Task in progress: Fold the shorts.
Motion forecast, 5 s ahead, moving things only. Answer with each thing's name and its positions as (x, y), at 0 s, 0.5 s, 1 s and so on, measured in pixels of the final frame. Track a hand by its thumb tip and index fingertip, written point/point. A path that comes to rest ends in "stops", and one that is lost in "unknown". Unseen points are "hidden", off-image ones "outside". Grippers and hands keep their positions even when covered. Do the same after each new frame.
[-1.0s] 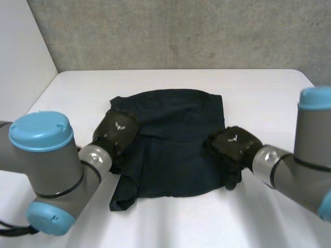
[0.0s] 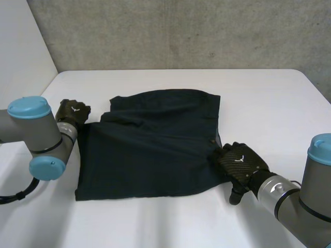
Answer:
dark shorts: (156, 148) (155, 148) (157, 148) (157, 148) (174, 176) (169, 103) (175, 20) (169, 122) (183, 169) (185, 158) (188, 146)
left robot hand: (83, 128)/(88, 112) (84, 130)/(94, 95) (94, 197)/(107, 168) (92, 200)/(102, 175) (75, 211)/(93, 178) (80, 86)/(89, 60) outside (86, 139)/(95, 105) (81, 179)/(97, 148) (100, 157)/(116, 122) (119, 135)/(134, 95)
right robot hand: (233, 202)/(213, 156) (227, 187)/(211, 157) (228, 179)/(217, 158) (229, 178)/(218, 157) (254, 217)/(234, 193) (251, 95)/(237, 71) outside (223, 142)/(208, 117) (250, 222)/(229, 197) (250, 204)/(233, 177) (251, 186)/(238, 156)

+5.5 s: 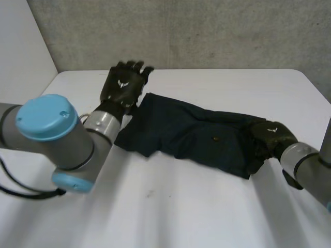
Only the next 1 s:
dark shorts: (190, 135) (218, 143) (213, 147)
left robot hand: (138, 114)/(153, 68) (131, 132)/(142, 81) (127, 127)/(136, 71)
right robot hand: (251, 168)/(243, 135) (296, 166)/(281, 139) (229, 162)/(215, 143)

